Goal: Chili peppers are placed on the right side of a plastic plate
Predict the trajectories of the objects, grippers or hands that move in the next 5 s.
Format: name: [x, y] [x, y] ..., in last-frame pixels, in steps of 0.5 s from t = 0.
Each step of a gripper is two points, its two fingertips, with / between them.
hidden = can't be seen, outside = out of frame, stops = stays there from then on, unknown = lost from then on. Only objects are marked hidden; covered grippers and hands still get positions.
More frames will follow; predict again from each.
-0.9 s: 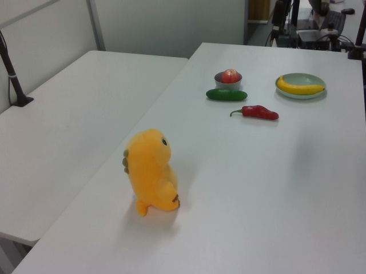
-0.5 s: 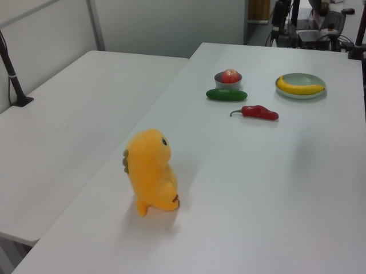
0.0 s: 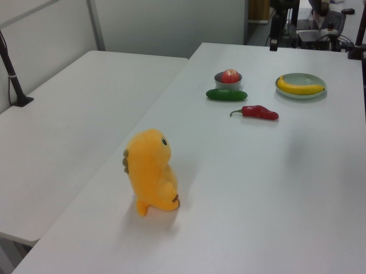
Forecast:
red chili pepper: [258, 112] [258, 112] [258, 112] [258, 112] [258, 112] [258, 112] [257, 105] [261, 80] [277, 54] [298, 44] [307, 52]
gripper: [278, 42]/[274, 51] [266, 67]/[262, 77] [262, 81]/[256, 92] [260, 94]/[254, 105] [261, 102]/[256, 114] [259, 109]/[257, 114] [258, 106]/[255, 111] [259, 80]/[257, 85] [276, 49]/[274, 53] [299, 39]/[299, 43] [306, 50]/[306, 54]

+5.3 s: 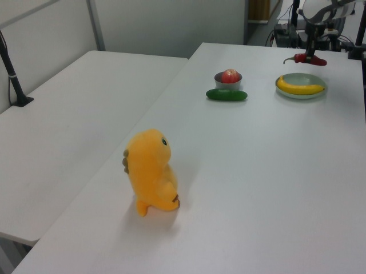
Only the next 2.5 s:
red chili pepper: [308, 59] [307, 66] [306, 71] stops
gripper: [307, 56]/[307, 61] [306, 65]/[306, 69] [305, 60]/[305, 70] [299, 36]/[295, 45] [310, 12]/[302, 16] [297, 16]/[288, 19]

